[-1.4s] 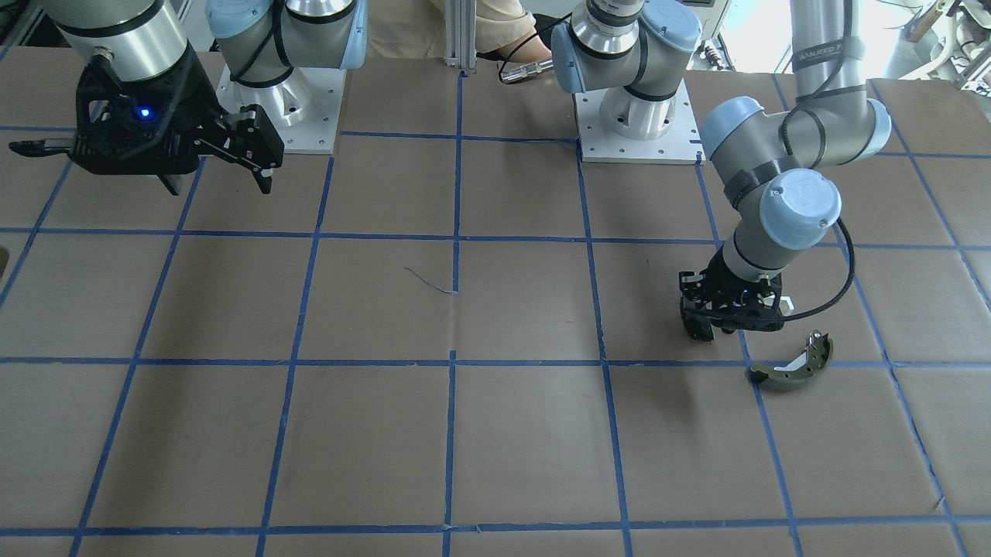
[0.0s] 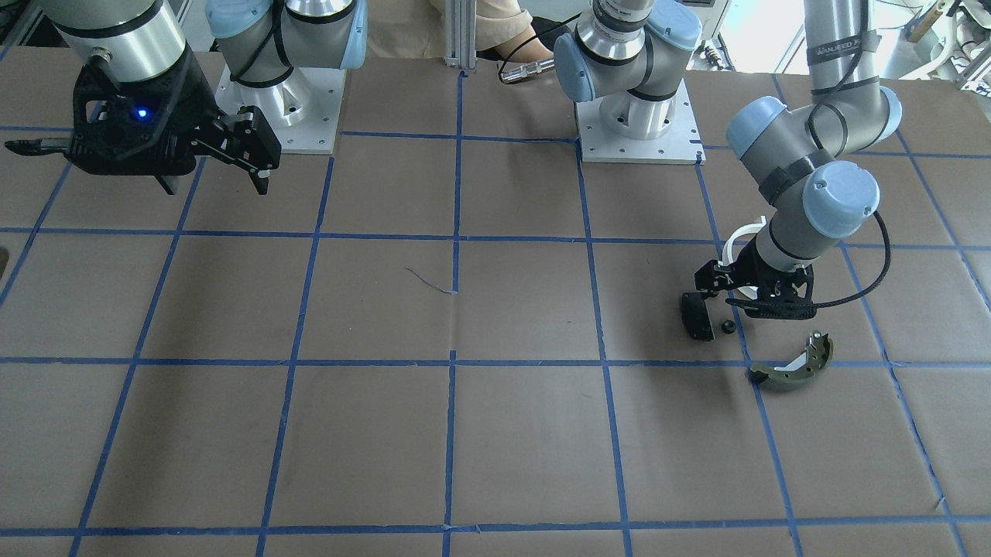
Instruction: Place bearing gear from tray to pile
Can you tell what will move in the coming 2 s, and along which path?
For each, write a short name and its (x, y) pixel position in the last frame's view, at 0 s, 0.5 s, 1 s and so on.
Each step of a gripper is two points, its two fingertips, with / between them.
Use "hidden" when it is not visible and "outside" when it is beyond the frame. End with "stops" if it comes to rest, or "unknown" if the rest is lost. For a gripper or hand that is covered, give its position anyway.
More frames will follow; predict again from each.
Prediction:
robot's left gripper: (756, 295)/(705, 294) (768, 281)/(706, 277) (757, 211)/(683, 208) (722, 178)/(649, 176) (695, 172)/(621, 168)

